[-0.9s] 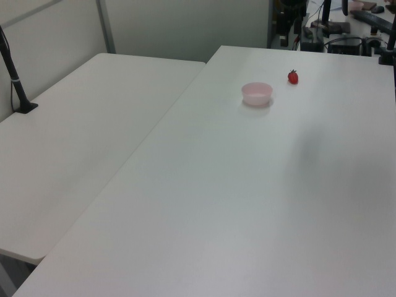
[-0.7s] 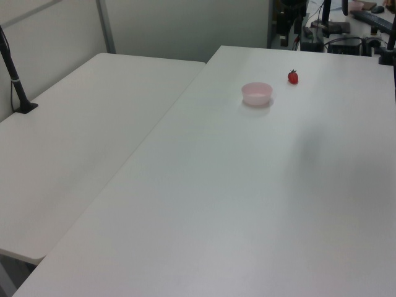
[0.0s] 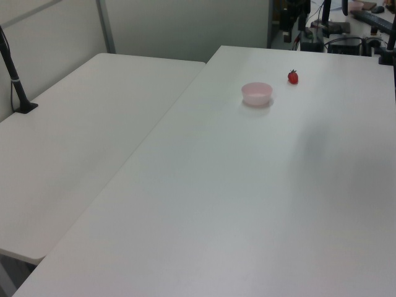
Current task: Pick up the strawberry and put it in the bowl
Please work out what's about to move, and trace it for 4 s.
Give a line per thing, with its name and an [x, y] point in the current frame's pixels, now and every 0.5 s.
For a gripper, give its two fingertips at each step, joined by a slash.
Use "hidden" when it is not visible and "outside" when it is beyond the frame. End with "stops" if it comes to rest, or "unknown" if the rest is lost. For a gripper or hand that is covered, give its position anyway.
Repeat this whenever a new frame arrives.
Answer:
red strawberry: [293, 77] [293, 77] [293, 77] [293, 77] [293, 77] [295, 77] [293, 76] [277, 69] [263, 83]
gripper: [300, 31]/[287, 42] [312, 20]/[297, 30] [315, 35]/[299, 43] [316, 51]/[299, 56] [313, 61]/[296, 65] [303, 71]/[290, 74] [296, 78]/[288, 80] [280, 68]/[272, 69] [255, 76]/[245, 77]

